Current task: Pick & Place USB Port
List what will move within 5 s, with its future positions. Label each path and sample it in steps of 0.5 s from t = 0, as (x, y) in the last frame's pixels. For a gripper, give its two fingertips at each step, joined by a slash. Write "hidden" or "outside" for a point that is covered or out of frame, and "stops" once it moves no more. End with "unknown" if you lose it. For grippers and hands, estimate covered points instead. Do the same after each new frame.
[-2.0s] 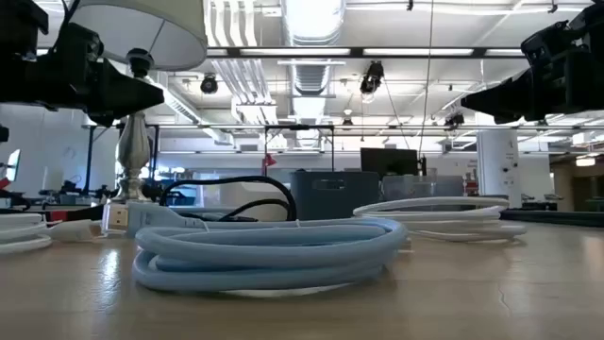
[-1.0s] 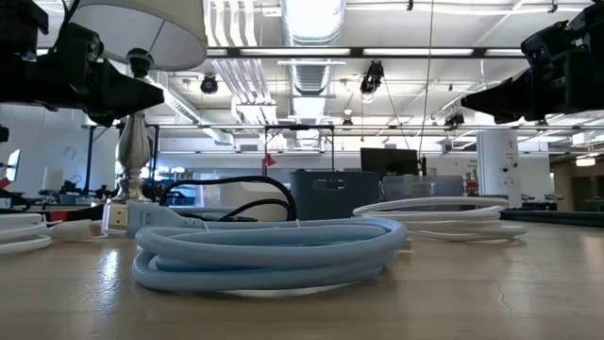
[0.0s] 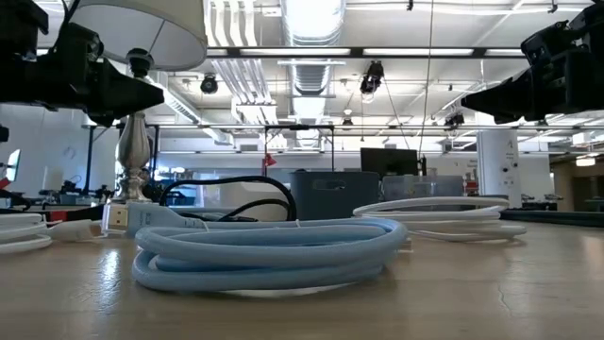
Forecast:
robot's right gripper: (466, 100)/(463, 102) (466, 100)/(463, 102) (466, 100)/(463, 102) (466, 100)/(463, 102) (466, 100)/(463, 102) (466, 100)/(463, 102) (466, 100)/(463, 102) (466, 96)/(462, 101) (462, 77)/(460, 81) (459, 75)/(458, 84) (460, 60)/(459, 68)

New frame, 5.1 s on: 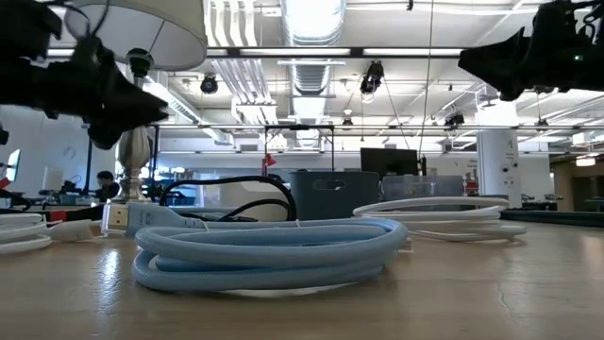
light blue coiled cable: (193, 212) (193, 212) (189, 206) (190, 204) (210, 201) (253, 165) (266, 144) (256, 165) (254, 185) (250, 192) (250, 192)
robot's left gripper: (165, 128)/(166, 120) (181, 171)/(185, 169) (183, 209)/(188, 211) (184, 214)/(187, 217) (193, 213)/(193, 213) (244, 152)/(244, 152) (244, 115)/(245, 116) (240, 145)/(241, 146) (236, 167)/(238, 169) (239, 156)/(246, 160) (274, 153)/(278, 154)
robot's right gripper: (459, 55)/(458, 62) (444, 70)/(445, 75) (442, 77)/(443, 83) stops

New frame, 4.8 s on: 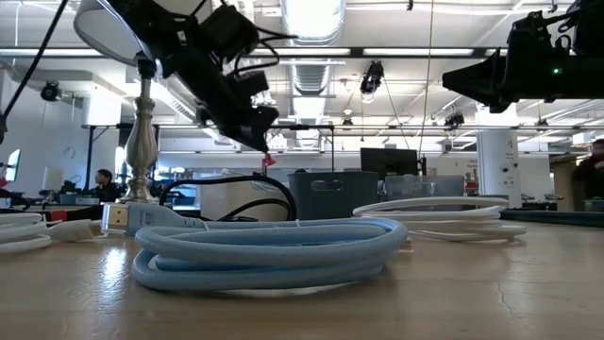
light blue coiled cable: (250, 192) (250, 192) (250, 192) (250, 192) (249, 192) (248, 192) (246, 192) (242, 192) (238, 192) stops
robot's left gripper: (261, 147)/(266, 149) (270, 153)/(274, 156) (252, 163)/(254, 168) (254, 166)/(256, 170) (255, 171)/(256, 175) (253, 175)/(253, 180) (246, 178)/(246, 183) (243, 178)/(244, 183) (239, 172)/(240, 178) (239, 180)/(241, 185) (241, 178)/(242, 183)

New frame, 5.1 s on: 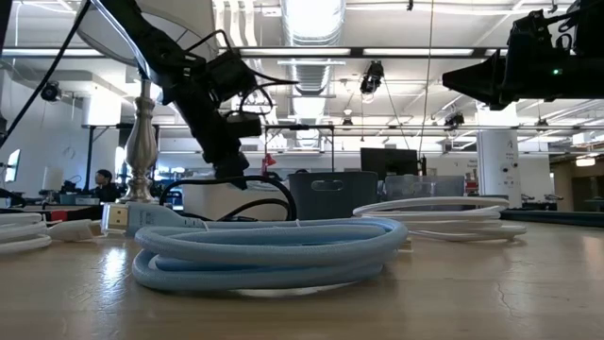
loosely coiled black cable: (227, 203) (227, 203) (227, 203) (227, 203) (227, 203) (227, 203) (227, 203) (227, 203) (237, 204) (267, 186) (286, 165)
robot's left gripper: (239, 182)/(241, 187) (234, 180)/(237, 188) (245, 166)/(250, 177) (282, 162)/(283, 168) (263, 174)/(255, 180) (247, 161)/(234, 158) (236, 190)/(222, 190) (238, 214)/(227, 221) (246, 217)/(241, 221) (267, 197)/(267, 198) (286, 162)/(286, 162)
robot's right gripper: (442, 79)/(442, 83) (442, 79)/(442, 83) (442, 78)/(442, 83) (442, 79)/(442, 83) (436, 58)/(436, 66) (371, 91)/(372, 99) (329, 128)/(328, 134) (339, 162)/(338, 167) (343, 154)/(342, 159) (362, 161)/(361, 166) (407, 167)/(405, 170)

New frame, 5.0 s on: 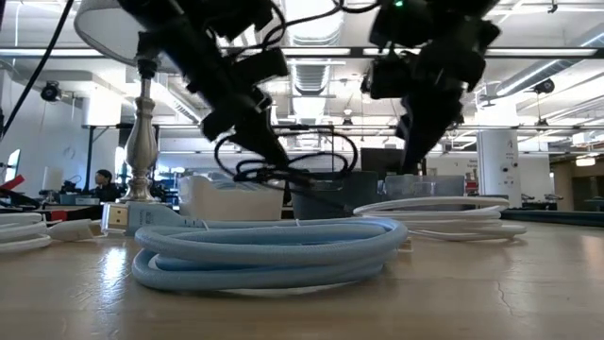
loosely coiled black cable: (286, 165) (317, 100) hidden hidden hidden hidden hidden hidden hidden hidden hidden
black cable with red strap: (64, 215) (64, 215) (64, 215) (64, 215) (64, 215) (64, 215) (64, 215) (64, 215) (64, 215) (64, 215) (137, 184)
robot's left gripper: (286, 162)/(286, 162) (319, 89)/(319, 89) (325, 126)/(325, 126) (322, 161)/(324, 162) (318, 165)/(326, 168) (310, 132)/(316, 133) (229, 122)/(233, 122) (144, 188)/(144, 190) (87, 200)/(87, 204) (85, 219)/(84, 225) (133, 215)/(133, 216)
robot's right gripper: (407, 167)/(405, 170) (418, 147)/(418, 152) (406, 140)/(406, 145) (407, 143)/(408, 148) (408, 144)/(408, 148) (398, 137)/(398, 142) (364, 94)/(362, 98) (357, 78)/(354, 83) stops

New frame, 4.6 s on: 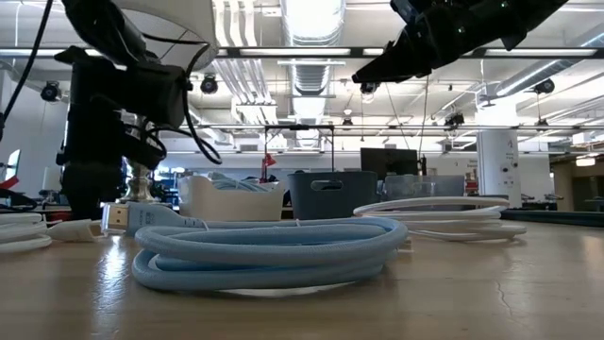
black cable with red strap: (64, 215) (155, 177) (246, 138) (323, 116) (341, 160) (340, 184) hidden hidden hidden hidden hidden
black cable bundle: hidden hidden hidden hidden hidden hidden hidden hidden hidden (601, 227) (581, 199)
robot's left gripper: (86, 222)/(86, 227) (170, 205)/(171, 206) (293, 113)/(295, 112) (335, 97)/(337, 96) (336, 164)/(339, 164) (327, 174)/(336, 174) (324, 177)/(332, 178) (326, 175)/(335, 176) stops
robot's right gripper: (356, 76)/(352, 79) (356, 75)/(352, 79) (355, 75)/(352, 79) (355, 75)/(353, 81) (369, 101)/(367, 107) (375, 110)/(374, 119) (430, 151)/(430, 163) (493, 131)/(480, 149) outside outside outside

